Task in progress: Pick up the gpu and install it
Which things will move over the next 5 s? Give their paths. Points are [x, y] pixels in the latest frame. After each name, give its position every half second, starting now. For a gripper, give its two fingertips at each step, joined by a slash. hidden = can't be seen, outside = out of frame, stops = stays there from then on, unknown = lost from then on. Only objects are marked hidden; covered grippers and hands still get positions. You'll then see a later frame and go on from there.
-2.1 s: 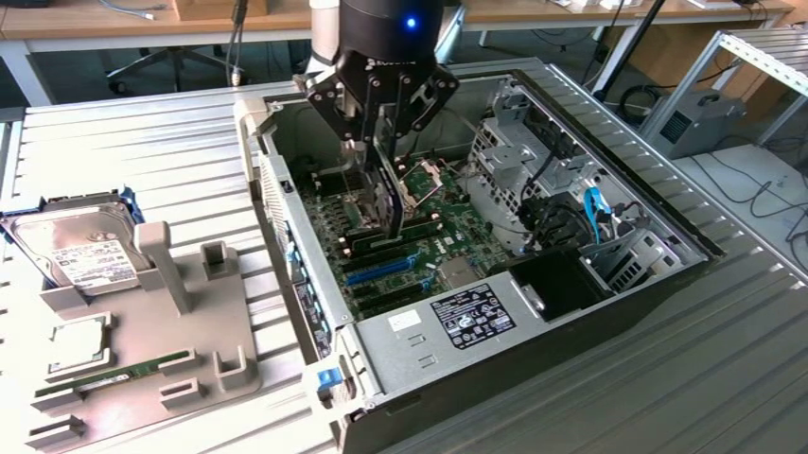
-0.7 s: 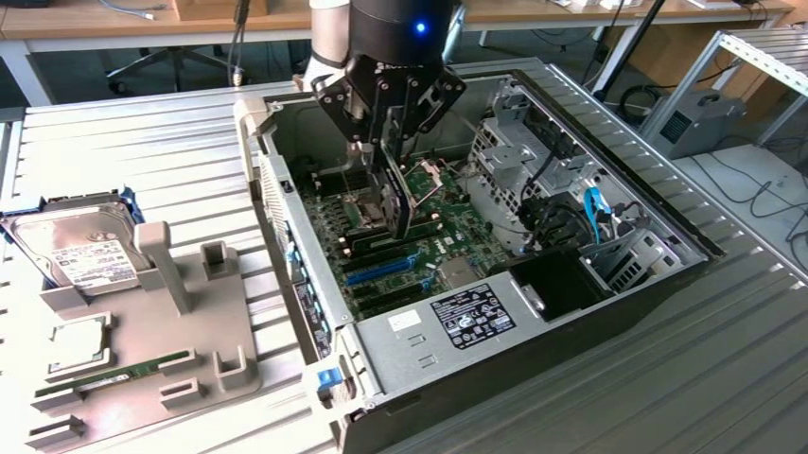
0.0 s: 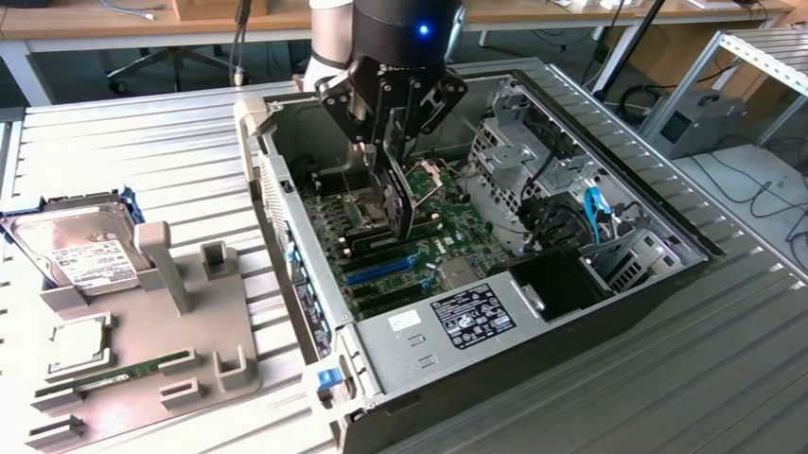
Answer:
graphics card with black fan: [393, 187] [393, 187] [395, 188] [399, 188] [402, 188] [405, 188] [408, 187] [412, 185] [416, 185] [420, 184] [425, 184]
black robot gripper: [385, 169]/[396, 166] [387, 171]/[398, 168] [389, 172]/[400, 169] [392, 172]/[404, 169] [396, 172]/[408, 169] [400, 172]/[412, 169] [403, 172]/[415, 169] [408, 172]/[419, 169] [412, 171]/[423, 168] [416, 170]/[427, 168] [422, 171]/[432, 168]

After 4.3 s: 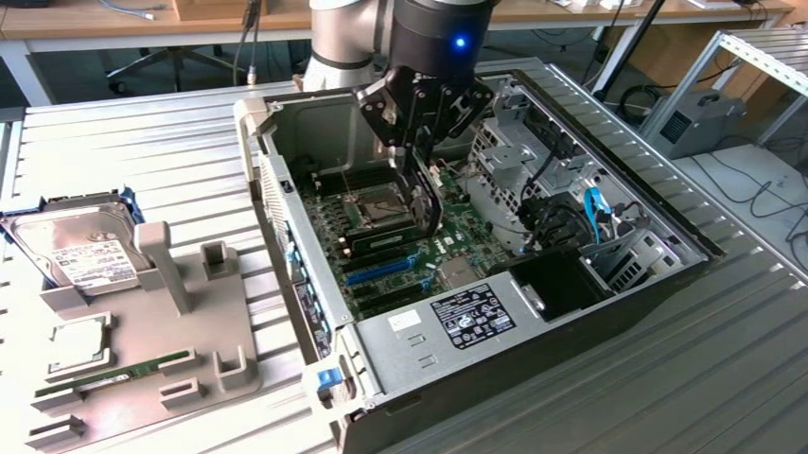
graphics card with black fan: [418, 184] [423, 184] [428, 183] [433, 183] [439, 182] [443, 181] [446, 181] [448, 181] stops
black robot gripper: [414, 170]/[425, 168] [419, 171]/[430, 168] [425, 171]/[435, 169] [430, 172]/[441, 169] [437, 172]/[447, 169] [441, 172]/[451, 169] [443, 172]/[453, 168] stops

